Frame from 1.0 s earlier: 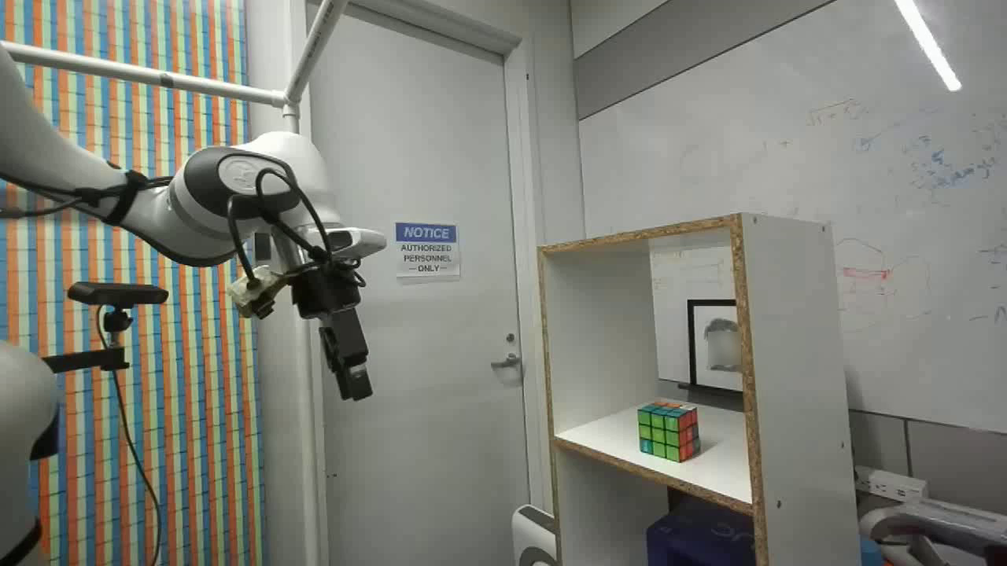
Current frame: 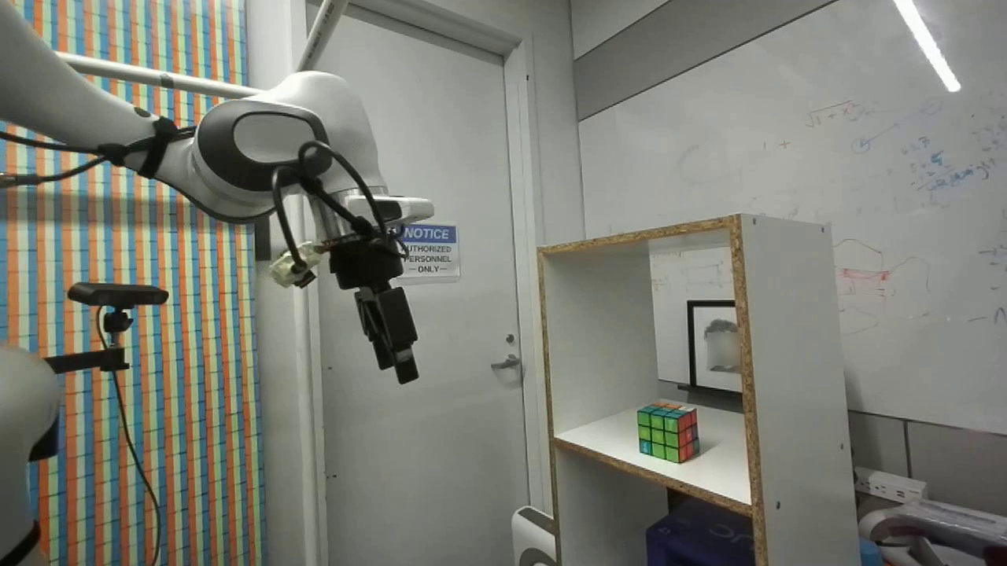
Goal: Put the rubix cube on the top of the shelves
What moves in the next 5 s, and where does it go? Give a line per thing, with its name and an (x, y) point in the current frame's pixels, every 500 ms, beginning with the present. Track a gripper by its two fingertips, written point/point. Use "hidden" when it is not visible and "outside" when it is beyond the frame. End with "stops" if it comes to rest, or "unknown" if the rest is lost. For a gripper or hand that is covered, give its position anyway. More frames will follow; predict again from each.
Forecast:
Rubik's cube: (669, 431) (669, 431) (669, 431) (673, 430) (678, 430) (677, 428) (653, 422) (592, 401) (552, 285) (595, 158) (640, 178)
gripper: (411, 379)/(391, 368) (507, 404)/(470, 383) (610, 454)/(562, 431) (684, 454)/(631, 435) (695, 435)/(647, 417) (695, 430)/(650, 412) (675, 436)/(645, 420) (603, 412)/(577, 397) (559, 290)/(536, 284) (602, 156)/(579, 159) (682, 188)/(656, 188)

